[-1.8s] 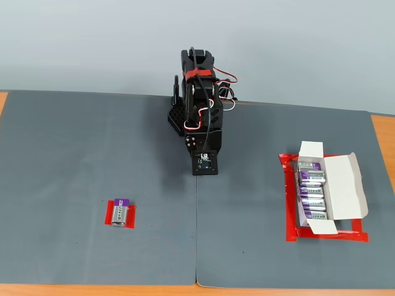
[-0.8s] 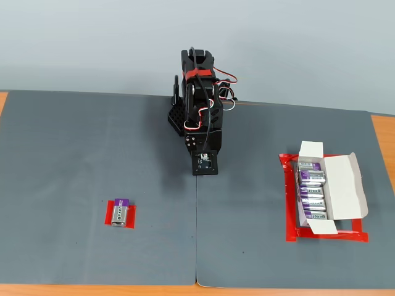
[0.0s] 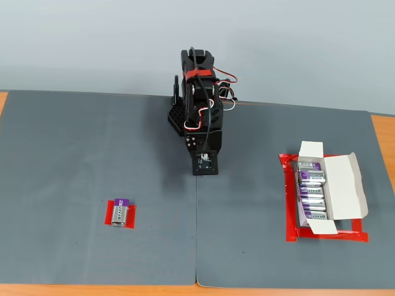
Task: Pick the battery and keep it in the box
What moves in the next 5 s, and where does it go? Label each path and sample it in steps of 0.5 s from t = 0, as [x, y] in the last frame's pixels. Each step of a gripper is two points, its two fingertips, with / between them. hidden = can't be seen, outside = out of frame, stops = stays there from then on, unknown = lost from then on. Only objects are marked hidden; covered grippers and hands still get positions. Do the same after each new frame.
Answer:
gripper: [197, 176]/[197, 176] [197, 176]/[197, 175] [200, 168]/[200, 167] [191, 174]/[191, 173] [128, 184]/[128, 184] [104, 203]/[104, 203] [113, 207]/[117, 197] [125, 209]/[130, 193] [123, 213]/[128, 198] [122, 218]/[127, 203] [122, 218]/[127, 203]

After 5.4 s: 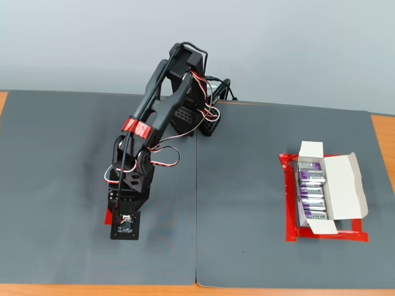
purple and silver 9V battery: hidden hidden hidden [122, 201] [195, 208] [253, 207] [290, 193] [315, 184] [325, 182] [322, 185] [320, 186]
gripper: [122, 218]/[124, 211] [121, 218]/[124, 211] [106, 210]/[111, 206] [119, 205]/[123, 202] [179, 217]/[178, 215] [263, 211]/[257, 208] [304, 194]/[297, 192] [318, 187]/[310, 185] [333, 187]/[324, 185] [331, 188]/[322, 187] [327, 191]/[318, 189]

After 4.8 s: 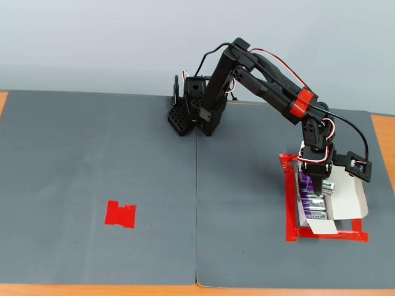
purple and silver 9V battery: [320, 186] [318, 187] [314, 194] stops
gripper: [327, 191]/[318, 189] [327, 191]/[317, 189] [327, 191]/[312, 188] [325, 200]/[325, 200] [266, 196]/[266, 196] [215, 172]/[215, 172] [199, 176]/[199, 176] [191, 186]/[191, 186] [190, 185]/[190, 185] [190, 176]/[190, 176] [190, 176]/[190, 176]

